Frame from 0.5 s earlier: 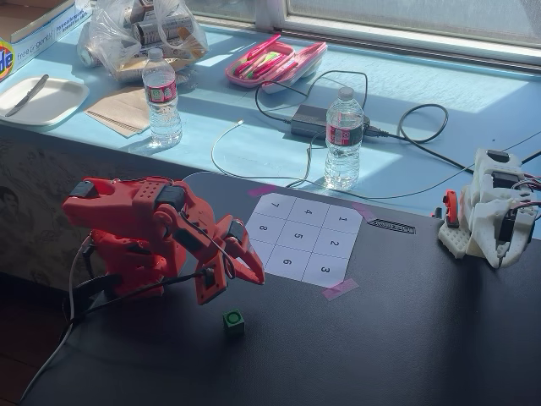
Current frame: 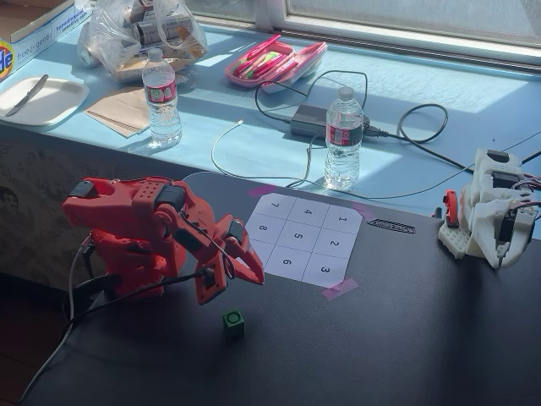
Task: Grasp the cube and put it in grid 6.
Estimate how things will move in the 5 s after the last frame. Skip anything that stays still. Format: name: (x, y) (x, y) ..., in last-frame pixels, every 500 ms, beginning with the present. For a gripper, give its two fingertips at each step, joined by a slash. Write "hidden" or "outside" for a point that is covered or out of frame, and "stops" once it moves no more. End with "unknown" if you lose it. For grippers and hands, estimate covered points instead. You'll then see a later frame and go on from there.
gripper: (255, 289)/(255, 289) (255, 289)/(255, 289) (255, 290)/(255, 290) (252, 298)/(252, 298) (244, 283)/(249, 283) (229, 290)/(243, 295) (215, 311)/(239, 329) (213, 315)/(236, 337) (214, 314)/(236, 337) (218, 316)/(238, 339) (220, 318)/(236, 336)

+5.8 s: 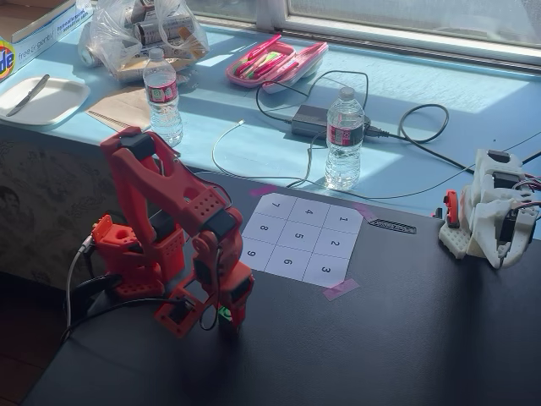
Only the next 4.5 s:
green cube: (228, 320) hidden hidden hidden hidden hidden (286, 255) stops
gripper: (221, 320)/(228, 328) (258, 290)/(267, 295) (283, 242)/(294, 242) (278, 261)/(288, 260) (272, 262)/(285, 260) (289, 255)/(317, 247) (268, 270)/(286, 260) (225, 299)/(237, 298) (222, 299)/(222, 299) (222, 299)/(222, 299)

